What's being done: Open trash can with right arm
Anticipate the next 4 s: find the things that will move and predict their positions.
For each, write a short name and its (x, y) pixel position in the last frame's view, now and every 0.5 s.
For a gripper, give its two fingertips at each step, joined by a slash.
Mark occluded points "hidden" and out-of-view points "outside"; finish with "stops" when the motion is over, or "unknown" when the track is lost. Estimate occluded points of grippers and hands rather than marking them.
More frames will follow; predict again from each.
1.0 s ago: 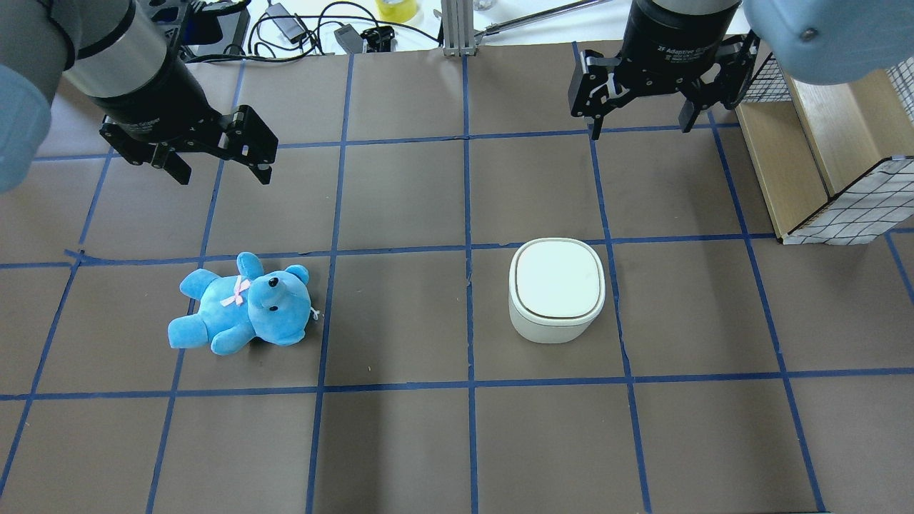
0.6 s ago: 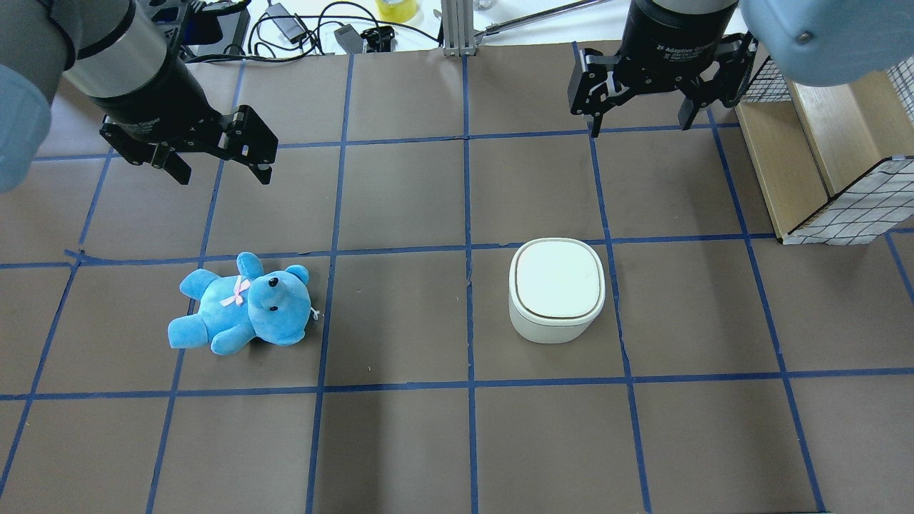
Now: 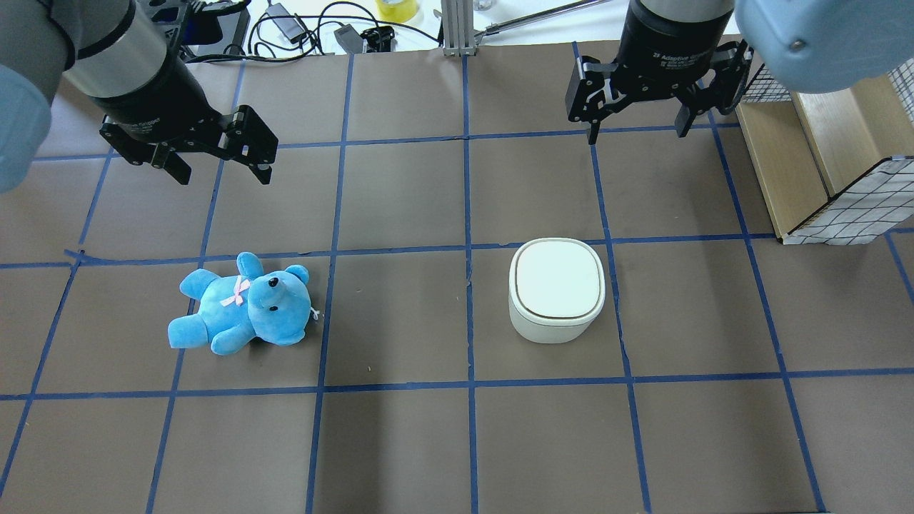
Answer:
robot's right gripper: (593, 145)/(675, 139) (573, 216)/(614, 212) (566, 258)/(566, 258) (561, 273)/(561, 273) (562, 275)/(562, 275) (562, 276)/(562, 276) (563, 280)/(563, 280) (547, 233)/(578, 230) (569, 149)/(644, 143)

